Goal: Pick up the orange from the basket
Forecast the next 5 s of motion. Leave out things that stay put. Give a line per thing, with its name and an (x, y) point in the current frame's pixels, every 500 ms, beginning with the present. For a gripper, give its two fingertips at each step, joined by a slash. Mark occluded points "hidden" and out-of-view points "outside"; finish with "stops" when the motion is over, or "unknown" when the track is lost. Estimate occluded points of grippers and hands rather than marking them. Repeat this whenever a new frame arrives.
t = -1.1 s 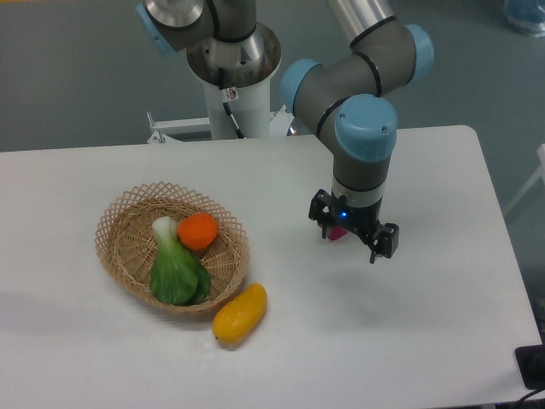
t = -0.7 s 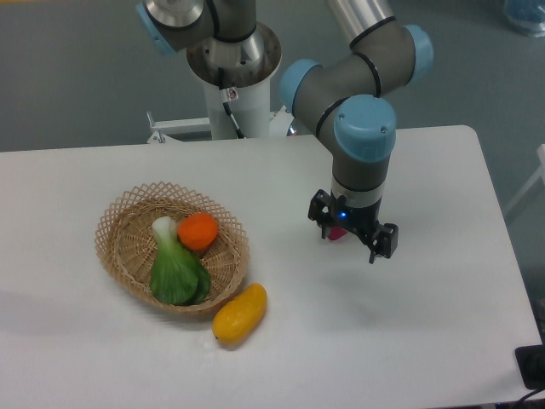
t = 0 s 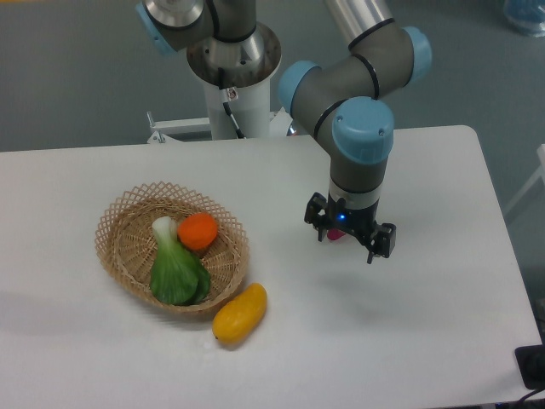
orange: (198, 231) (198, 231) (198, 231) (198, 231) (198, 231) (198, 231) (198, 231) (198, 233) (205, 236) (235, 241) (265, 247)
gripper: (371, 258)/(325, 238) (347, 263)/(301, 243) (320, 268)/(277, 246) (269, 259)/(231, 234) (227, 245)/(195, 217) (213, 244)/(183, 214) (213, 245)/(184, 215) (209, 245)/(187, 222) (212, 246)/(190, 224) (241, 253)/(215, 232) (281, 257)/(251, 240)

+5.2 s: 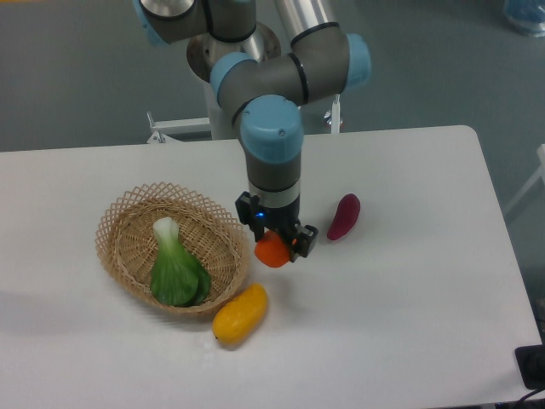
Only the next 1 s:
orange: (275, 249) (305, 257) (318, 259)
gripper: (297, 257)/(266, 240) (325, 266)/(292, 251) (338, 266)/(305, 251)

